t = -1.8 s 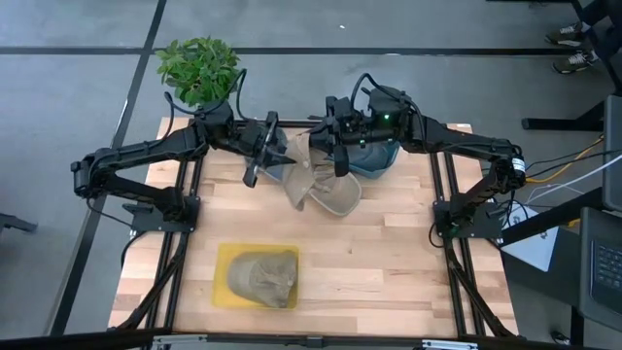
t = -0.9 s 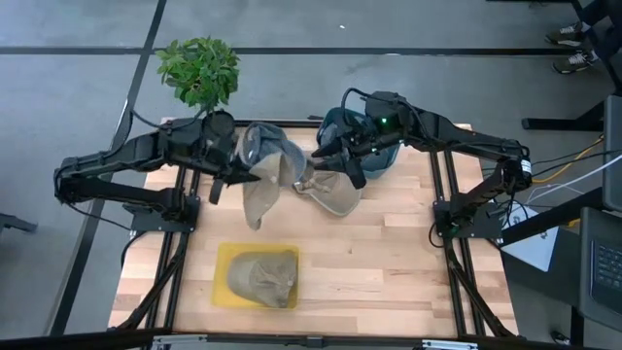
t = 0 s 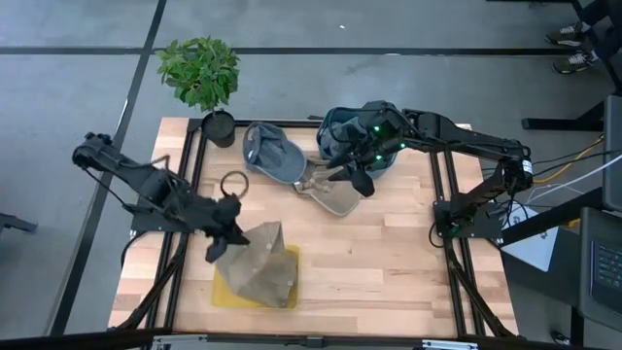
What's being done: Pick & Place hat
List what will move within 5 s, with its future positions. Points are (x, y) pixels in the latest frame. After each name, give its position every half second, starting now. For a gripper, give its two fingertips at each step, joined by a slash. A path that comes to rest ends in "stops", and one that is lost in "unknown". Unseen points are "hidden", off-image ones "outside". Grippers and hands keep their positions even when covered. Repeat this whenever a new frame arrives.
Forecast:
beige cap: (253, 259) (262, 273) (263, 275) (264, 277) (263, 275) (262, 273) (260, 267) (259, 247) stops
beige cap: (262, 278) (262, 278) (261, 274) (260, 271) (260, 271) (260, 271) (260, 268) (260, 257) stops
yellow tray: (256, 276) (256, 276) (255, 272) (255, 269) (254, 269) (254, 269) (254, 266) (258, 256) stops
robot's left gripper: (249, 241)/(249, 242) (258, 259)/(258, 260) (266, 264)/(266, 265) (264, 259)/(265, 266) (262, 246)/(266, 258) (260, 288)/(259, 291) (261, 306)/(261, 306) (271, 275)/(271, 275) (272, 275)/(272, 275) (281, 216)/(281, 216) (290, 194)/(290, 194)
robot's right gripper: (329, 179)/(328, 168) (329, 178)/(328, 167) (331, 179)/(330, 168) (332, 180)/(332, 169) (332, 179)/(331, 168) (332, 179)/(331, 168) (332, 179)/(331, 168) (332, 179)/(331, 168) (332, 179)/(332, 169) (341, 184)/(341, 173) (333, 192)/(336, 183)

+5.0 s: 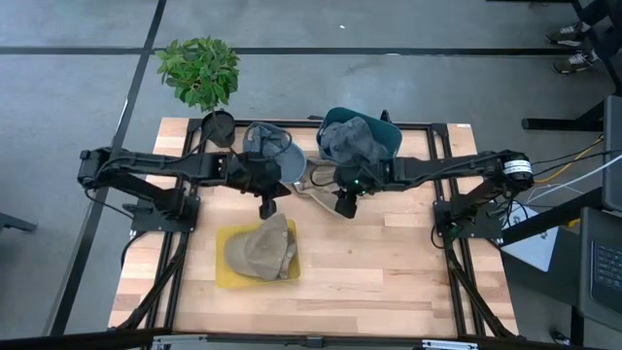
beige cap: (328, 186) (328, 186) (328, 186) (328, 182) (327, 182) (326, 184) (326, 183) (326, 182) (326, 181) (315, 179) (305, 181)
robot's left gripper: (290, 194)/(290, 194) (290, 184)/(290, 184) (289, 183)/(290, 183) (289, 183)/(290, 183) (289, 187)/(289, 187) (289, 182)/(289, 182) (286, 182)/(286, 182) (285, 179)/(285, 180) (283, 176)/(283, 177) (282, 174)/(282, 174) (281, 169)/(281, 170)
robot's right gripper: (333, 193)/(337, 183) (331, 206)/(334, 196) (328, 212)/(332, 203) (330, 206)/(332, 201) (330, 202)/(330, 202) (328, 197)/(329, 195) (323, 209)/(327, 201) (324, 215)/(332, 202) (329, 206)/(336, 197) (327, 200)/(328, 200) (315, 202)/(315, 201)

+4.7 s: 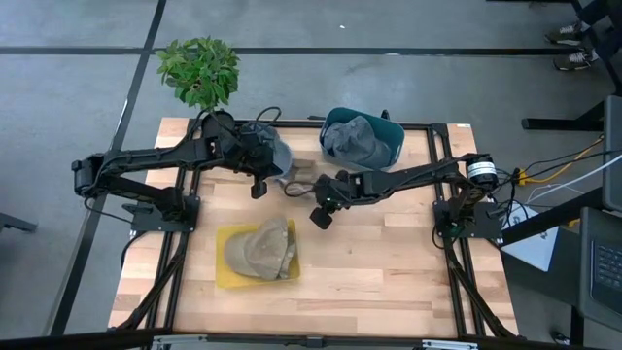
beige cap: (311, 179) (302, 182) (293, 184) (290, 181) (295, 168) (299, 153) (299, 149) (302, 147) (297, 141) (288, 138) (288, 142)
robot's left gripper: (282, 173)/(282, 173) (278, 165)/(278, 165) (270, 154)/(270, 154) (264, 148)/(264, 148) (262, 147)/(262, 147) (262, 147)/(262, 147) (263, 150)/(263, 151) (260, 154)/(261, 159) (259, 149)/(263, 163) (256, 134)/(264, 150) (271, 140)/(275, 155)
robot's right gripper: (320, 201)/(320, 200) (315, 199)/(316, 198) (312, 190)/(313, 189) (323, 175)/(324, 175) (324, 164)/(324, 164) (315, 154)/(316, 154) (316, 149)/(316, 149) (322, 152)/(322, 151) (319, 140)/(319, 140) (313, 140)/(313, 140) (311, 142)/(312, 141)

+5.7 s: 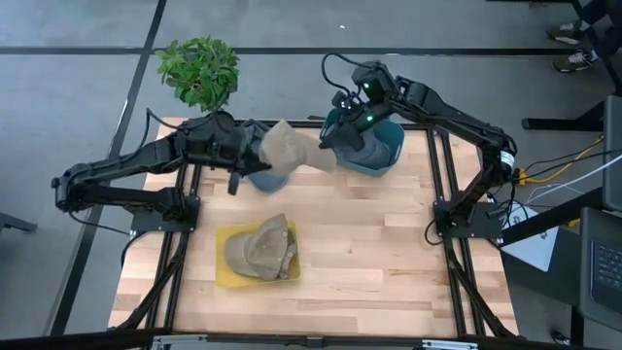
beige cap: (294, 149) (244, 215) (270, 201) (269, 186) (270, 154) (272, 139) (274, 127) (277, 125) (278, 130) (280, 139) (283, 152)
robot's left gripper: (271, 164)/(271, 166) (257, 194)/(256, 195) (256, 194)/(255, 195) (267, 170)/(267, 171) (266, 131)/(266, 131) (274, 117)/(275, 117) (280, 111)/(281, 111) (279, 108)/(280, 108) (281, 111)/(282, 111) (285, 139)/(286, 143) (259, 151)/(256, 162)
robot's right gripper: (320, 147)/(320, 146) (326, 139)/(325, 137) (314, 166)/(313, 158) (292, 164)/(290, 152) (284, 159)/(285, 147) (279, 142)/(284, 129) (288, 128)/(296, 115) (287, 129)/(295, 116) (294, 120)/(296, 118) (304, 122)/(304, 122) (303, 138)/(303, 138)

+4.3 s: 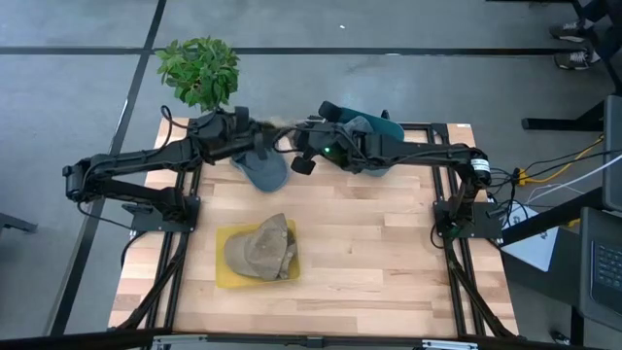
beige cap: (279, 133) (282, 146) (285, 160) (289, 173) (289, 172) (291, 173) (289, 174) (284, 182) (273, 201) (258, 225) (252, 240)
robot's left gripper: (288, 127)/(289, 129) (272, 145)/(271, 152) (257, 153)/(255, 165) (269, 159)/(265, 177) (278, 158)/(271, 179) (289, 161)/(281, 182) (290, 166)/(286, 175) (286, 171)/(285, 172) (268, 190)/(268, 190) (256, 215)/(256, 216) (248, 230)/(249, 231)
robot's right gripper: (298, 125)/(299, 124) (309, 122)/(309, 122) (294, 147)/(294, 147) (289, 149)/(289, 148) (287, 148)/(287, 147) (287, 150)/(287, 149) (288, 138)/(288, 138) (295, 153)/(294, 149) (322, 165)/(320, 155) (336, 180)/(333, 169) (339, 184)/(336, 173)

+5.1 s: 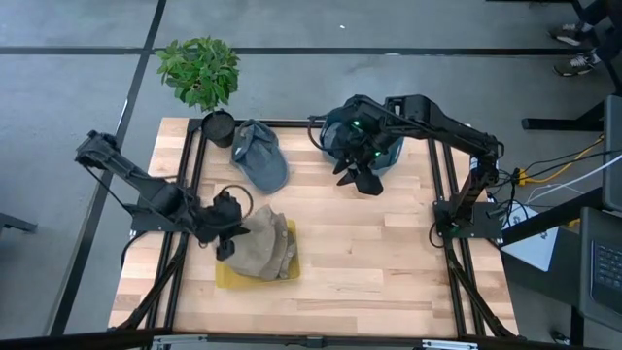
robot's left gripper: (249, 230)/(249, 231) (251, 242)/(251, 243) (251, 244)/(253, 254) (248, 231)/(251, 244) (251, 179)/(260, 187) (262, 170)/(271, 175) (262, 166)/(270, 170) (261, 163)/(269, 166) (261, 163)/(269, 166) (262, 167)/(270, 171) (263, 168)/(270, 172)
robot's right gripper: (339, 185)/(336, 175) (339, 190)/(336, 180) (339, 190)/(336, 180) (339, 190)/(336, 180) (339, 194)/(336, 183) (341, 195)/(340, 185) (340, 183)/(343, 175) (328, 182)/(332, 178) (307, 169)/(311, 165) (287, 171)/(293, 167) (293, 171)/(298, 163)

